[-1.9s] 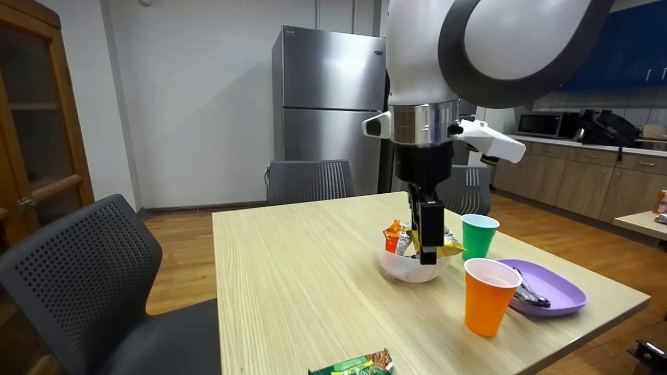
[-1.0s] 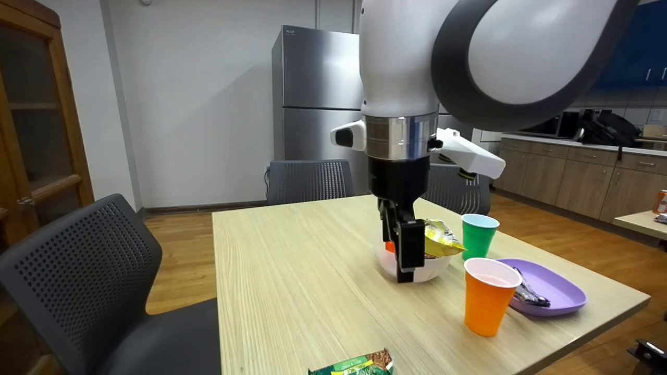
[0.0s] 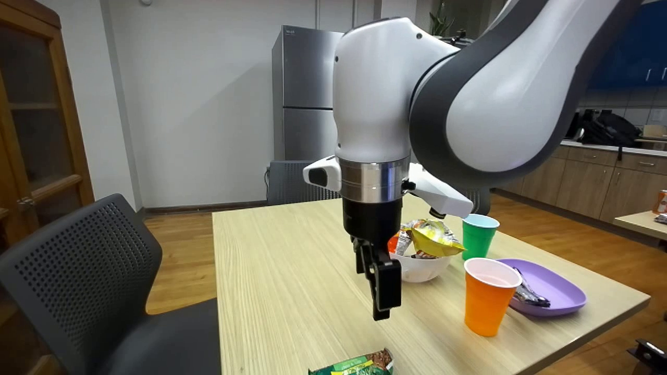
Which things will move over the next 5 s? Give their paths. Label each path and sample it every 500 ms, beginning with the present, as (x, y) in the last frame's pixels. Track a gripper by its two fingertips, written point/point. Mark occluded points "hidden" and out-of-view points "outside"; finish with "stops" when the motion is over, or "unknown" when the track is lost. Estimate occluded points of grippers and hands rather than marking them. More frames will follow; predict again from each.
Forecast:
green granola bar packet: (353, 373) (353, 373) (353, 373) (353, 373) (353, 373) (353, 373) (353, 373) (354, 373) (352, 370) (347, 352) (348, 325)
gripper: (361, 273)/(381, 314) (350, 293)/(373, 338) (341, 308)/(367, 354) (339, 331)/outside (339, 344)/outside (337, 349)/outside (338, 354)/outside (342, 369)/outside (343, 371)/outside (334, 345)/(343, 364) (334, 320)/(343, 337)

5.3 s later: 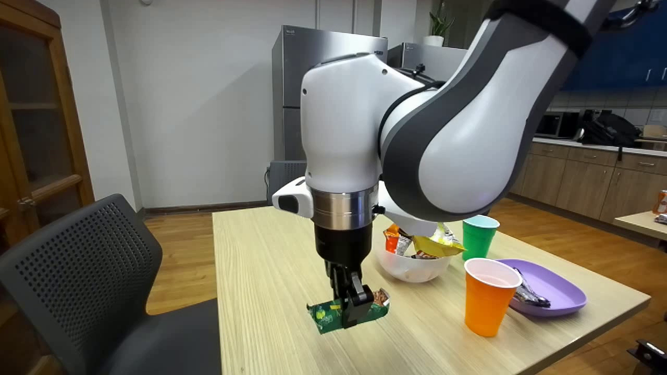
green granola bar packet: (349, 311) (371, 278) (399, 244) (432, 239) (466, 234) (488, 237) (503, 241) (517, 245) (535, 253) (549, 262) (558, 270)
gripper: (339, 306)/(348, 323) (361, 274)/(371, 289) (389, 239)/(398, 254) (426, 228)/(434, 241) (456, 228)/(461, 240) (477, 232)/(481, 244) (491, 235)/(494, 247) (505, 240)/(508, 252) (523, 248)/(525, 258) (539, 257)/(539, 268) (549, 265)/(548, 274)

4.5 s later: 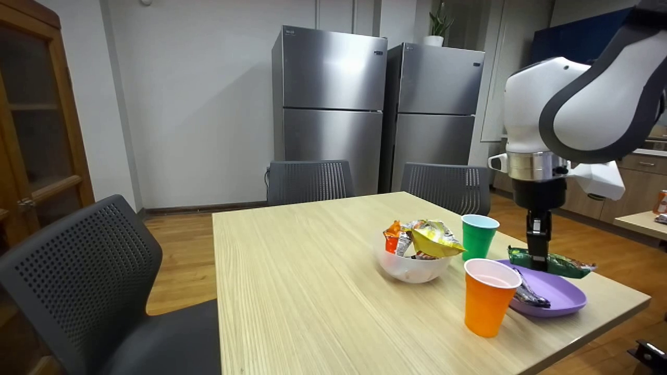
green granola bar packet: (550, 262) (559, 270) (562, 275) (565, 279) (562, 283) (554, 287) (547, 290) stops
gripper: (540, 258)/(540, 268) (549, 265)/(548, 275) (558, 272)/(555, 280) (562, 278)/(557, 285) (556, 274)/(549, 281) (552, 271)/(544, 279) (560, 256)/(545, 273) (580, 244)/(569, 263) (587, 232)/(584, 256) (575, 221)/(571, 245) (574, 220)/(571, 244)

